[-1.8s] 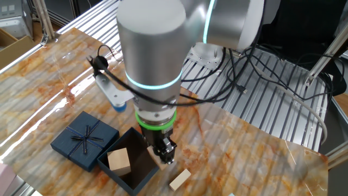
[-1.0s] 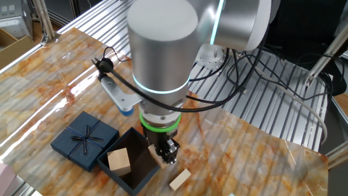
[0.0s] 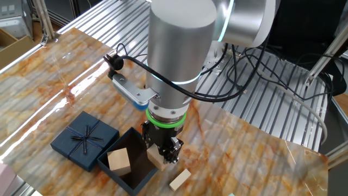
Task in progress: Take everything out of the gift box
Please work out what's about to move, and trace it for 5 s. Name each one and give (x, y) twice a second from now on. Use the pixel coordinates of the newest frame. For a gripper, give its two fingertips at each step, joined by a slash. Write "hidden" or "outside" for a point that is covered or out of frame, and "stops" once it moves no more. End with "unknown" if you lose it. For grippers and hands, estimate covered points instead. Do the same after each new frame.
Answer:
wooden cube: (160, 156) (164, 155) (178, 146) (186, 149) (187, 151) (187, 153) (187, 157) (187, 155) (187, 153) stops
gripper: (166, 162)/(152, 149) (168, 161)/(156, 148) (184, 152)/(171, 139) (191, 154)/(179, 141) (196, 154)/(183, 141) (193, 159)/(181, 147) (193, 164)/(181, 152) (193, 160)/(181, 148) (192, 158)/(180, 146) (192, 160)/(180, 146) (196, 159)/(178, 138)

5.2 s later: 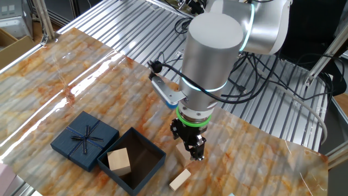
gripper: (194, 159)/(177, 139) (187, 158)/(172, 138) (174, 158)/(160, 137) (160, 160)/(147, 138) (151, 166)/(140, 144) (150, 164)/(139, 142) (147, 162)/(141, 149) (144, 156)/(144, 156) (144, 155)/(144, 155) (144, 156)/(144, 156) (132, 165)/(131, 158)

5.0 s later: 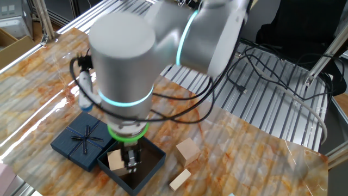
gripper: (132, 165)/(131, 158) (127, 172)/(124, 151) (125, 179)/(121, 149) (124, 181)/(120, 150) (123, 180)/(119, 150) (127, 178)/(121, 148) (127, 178)/(122, 149) (127, 180)/(122, 151) (127, 179)/(121, 152) (126, 177)/(122, 157) (126, 175)/(122, 158)

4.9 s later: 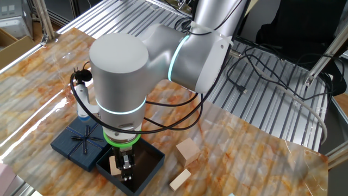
wooden cube: (121, 167) (122, 165) (127, 164) (136, 163) (144, 164) (152, 171) (155, 171) (161, 177) (161, 187) (159, 192) (158, 195)
gripper: (126, 175)/(122, 159) (127, 172)/(122, 156) (134, 169)/(126, 153) (145, 167)/(136, 151) (154, 169)/(143, 153) (163, 177)/(152, 160) (164, 176)/(154, 159) (171, 185)/(162, 166) (169, 195)/(160, 177) outside/(159, 183) outside/(158, 187)

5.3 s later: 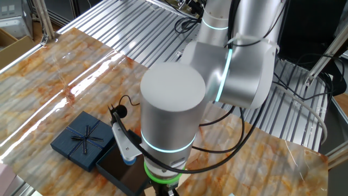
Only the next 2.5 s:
gripper: outside/(157, 191) outside/(157, 192) outside/(157, 191) outside/(155, 184) outside/(156, 168) (177, 190)/(156, 162)

